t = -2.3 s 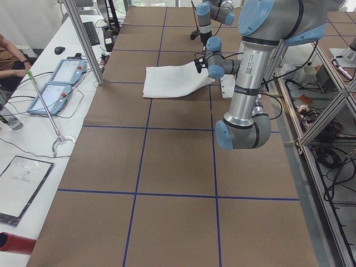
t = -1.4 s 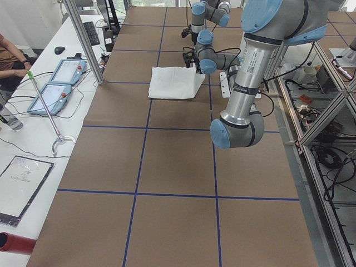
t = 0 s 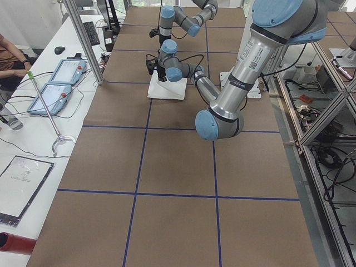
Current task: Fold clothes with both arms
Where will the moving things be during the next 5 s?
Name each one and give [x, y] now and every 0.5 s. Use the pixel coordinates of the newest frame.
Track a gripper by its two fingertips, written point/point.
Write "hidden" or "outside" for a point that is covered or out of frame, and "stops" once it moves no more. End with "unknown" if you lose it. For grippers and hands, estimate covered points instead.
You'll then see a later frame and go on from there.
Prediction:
robot's left gripper: [159, 80]/[159, 80] [154, 82]/[154, 81] [152, 84]/[152, 83] [145, 87]/[144, 83] [142, 94]/[138, 82] [141, 100]/[138, 87] [140, 101]/[137, 88] stops
robot's right gripper: [163, 61]/[163, 61] [158, 65]/[159, 64] [158, 66]/[158, 66] [154, 65]/[157, 63] [152, 62]/[157, 57] [162, 74]/[163, 68] [163, 80]/[162, 72] [159, 78]/[157, 69] [154, 76]/[153, 68] [151, 76]/[150, 67] [146, 60]/[145, 53]

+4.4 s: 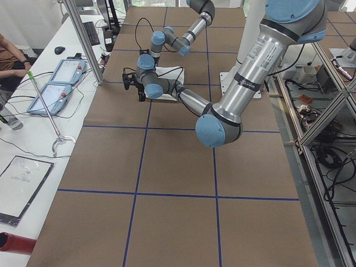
robot's left gripper: [140, 101]/[138, 88] [140, 101]/[138, 88] [134, 117]/[137, 104] [118, 151]/[125, 135] [118, 177]/[129, 161] [131, 196]/[140, 179] [141, 198]/[147, 180] [148, 203]/[156, 184] [151, 202]/[158, 183] [152, 202]/[159, 183] [155, 204]/[161, 185]
robot's right gripper: [152, 77]/[151, 68] [147, 68]/[146, 59] [144, 37]/[143, 30] [150, 14]/[148, 8] [163, 12]/[162, 6] [167, 9]/[167, 4] [169, 7]/[170, 3] [173, 7]/[174, 3] [176, 7]/[178, 3] stops

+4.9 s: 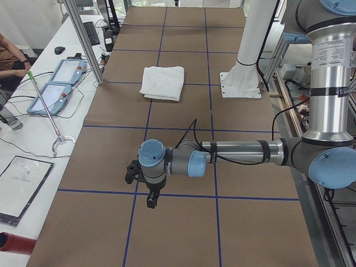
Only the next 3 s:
robot's left gripper: [155, 204]/[161, 185] [157, 205]/[162, 185] [159, 202]/[162, 182] [154, 194]/[158, 174] [153, 190]/[157, 170] [153, 194]/[158, 174] [153, 194]/[158, 174]

